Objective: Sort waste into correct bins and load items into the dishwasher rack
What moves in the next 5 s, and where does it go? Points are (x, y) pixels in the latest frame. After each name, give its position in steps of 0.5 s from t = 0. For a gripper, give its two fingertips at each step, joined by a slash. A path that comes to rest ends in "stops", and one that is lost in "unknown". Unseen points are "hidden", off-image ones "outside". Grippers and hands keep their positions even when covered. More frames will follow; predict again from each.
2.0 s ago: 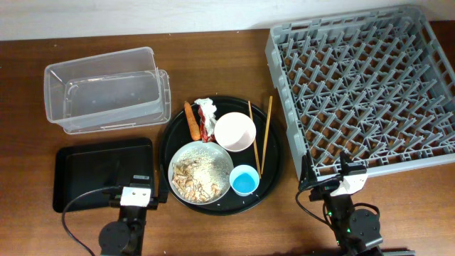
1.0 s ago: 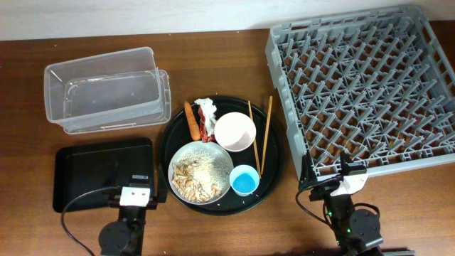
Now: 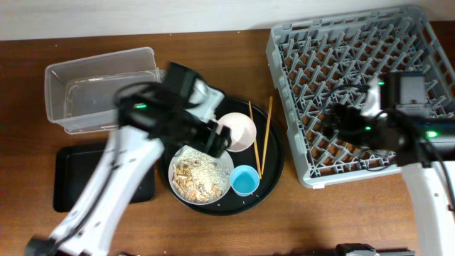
blue cup: (244, 180) (244, 180) (260, 121) (273, 104) (299, 111) (395, 142) (377, 152) stops
pink bowl: (235, 132) (235, 132) (235, 132) (235, 132) (235, 132) (235, 132) (235, 132) (235, 132) (247, 128) (306, 109) (365, 91)
left gripper: (215, 155)/(229, 135) (232, 178)/(240, 169) (241, 124)/(247, 117) (248, 108)/(253, 100) (249, 108)/(254, 99) (247, 107)/(252, 100) (221, 106)/(225, 93) (140, 97)/(133, 68) (116, 103)/(102, 69) stops
right gripper: (323, 133)/(329, 107) (344, 137)/(352, 114) (319, 132)/(327, 122) (293, 119)/(300, 95) (298, 121)/(313, 97) (391, 133)/(403, 119) (356, 124)/(361, 106) (256, 126)/(258, 111) (258, 126)/(266, 125) (304, 106)/(312, 103) (350, 87)/(357, 82)

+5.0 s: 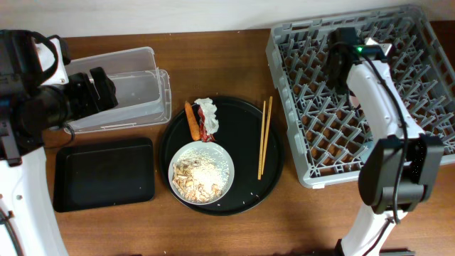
pink bowl: (365, 91) (357, 87) (348, 82) (338, 90) stops
wooden chopstick: (262, 140) (262, 140) (262, 140) (262, 140) (262, 140) (262, 140) (259, 141) (245, 141) (233, 142) stops
wooden chopstick: (267, 135) (267, 135) (267, 135) (267, 135) (267, 135) (267, 135) (261, 135) (252, 136) (252, 129) (266, 104) (297, 105)
right gripper: (350, 87)/(357, 82) (352, 86)/(358, 81) (353, 86)/(358, 80) (330, 103)/(340, 92) (295, 125)/(310, 120) (260, 147)/(280, 147) (254, 150)/(265, 151) (249, 144)/(256, 144) (250, 136)/(255, 135) (265, 106)/(270, 106) (292, 97)/(297, 96)

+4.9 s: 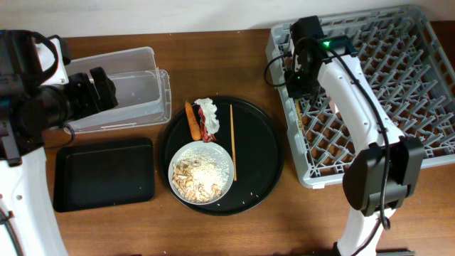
wooden chopstick: (233, 142) (245, 131) (256, 120) (267, 109) (301, 110) stops
left gripper: (116, 103)/(102, 69) (116, 103)/(102, 69) (116, 103)/(102, 69) (116, 103)/(102, 69) (116, 103)/(102, 69) (116, 103)/(102, 69) (117, 97)/(101, 63) (118, 91)/(100, 57) (182, 91)/(172, 64) (209, 107)/(187, 101) (219, 117)/(200, 112)
right gripper: (294, 96)/(299, 95) (284, 99)/(290, 98) (274, 102)/(280, 101) (264, 105)/(270, 105) (295, 96)/(304, 94) (302, 92)/(306, 70) (313, 121)/(313, 97) (323, 149)/(320, 125) (314, 134)/(309, 109) (290, 111)/(287, 86) (285, 106)/(281, 82)

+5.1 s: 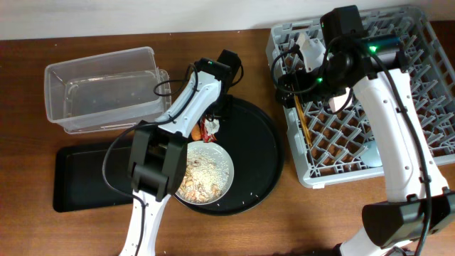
crumpled white napkin: (207, 116) (210, 113) (215, 119) (137, 84) (97, 92) stops
red wrapper: (205, 124) (205, 124) (206, 124) (206, 124) (187, 113) (140, 84) (115, 87) (112, 96) stops
orange carrot: (192, 122) (192, 122) (192, 122) (192, 122) (191, 122) (189, 123) (188, 124) (187, 126) (145, 148) (118, 183) (116, 186)
left gripper: (220, 119)/(203, 113) (215, 112)/(208, 110) (217, 113)/(210, 110) (177, 78)/(165, 76) (175, 83)/(158, 82) (139, 73)/(129, 73) (168, 100)/(154, 101) (194, 125)/(180, 127) (150, 145)/(139, 148) (143, 168)/(124, 177) (204, 184)/(203, 191)

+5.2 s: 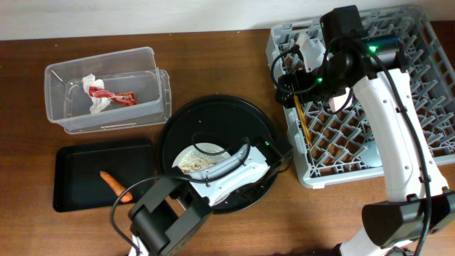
grey plate: (203, 175) (201, 170) (176, 144) (127, 152) (109, 153) (109, 144) (161, 92) (216, 68) (257, 78) (298, 88) (306, 90)
rice and food scraps: (200, 181) (198, 176) (173, 150) (125, 161) (113, 177) (109, 183) stops
left gripper: (229, 191)/(235, 196) (227, 182)/(231, 186) (201, 151)/(204, 156) (152, 139)/(154, 144) (120, 149)/(122, 147) (115, 151)/(117, 146) (171, 112)/(172, 106) (218, 87)/(219, 80) (238, 85)/(242, 79) (258, 84)/(264, 77) (177, 109)/(149, 104)
right gripper: (284, 106)/(281, 82) (284, 106)/(281, 82) (284, 106)/(281, 82) (284, 106)/(281, 82) (284, 106)/(281, 82) (284, 106)/(281, 82) (284, 106)/(281, 82) (292, 110)/(297, 86) (303, 117)/(323, 92) (315, 124)/(350, 98) (326, 134)/(370, 110)

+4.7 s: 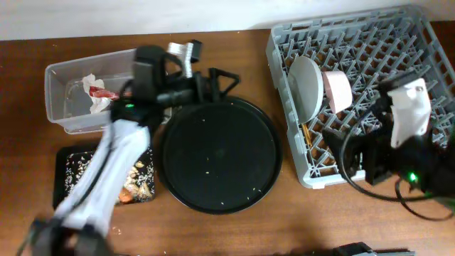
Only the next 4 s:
left gripper: (234, 85)/(240, 78) (139, 124)/(89, 122) (139, 125)/(89, 123) (139, 122)/(88, 120) (139, 119)/(87, 118) (142, 128)/(91, 129) (149, 158)/(105, 162) (151, 162)/(109, 165) (151, 162)/(109, 165)
right gripper: (324, 133)/(366, 107) (328, 134)/(373, 112) (306, 139)/(343, 105) (295, 155)/(330, 124) (285, 171)/(318, 142) (277, 184)/(308, 156) stops

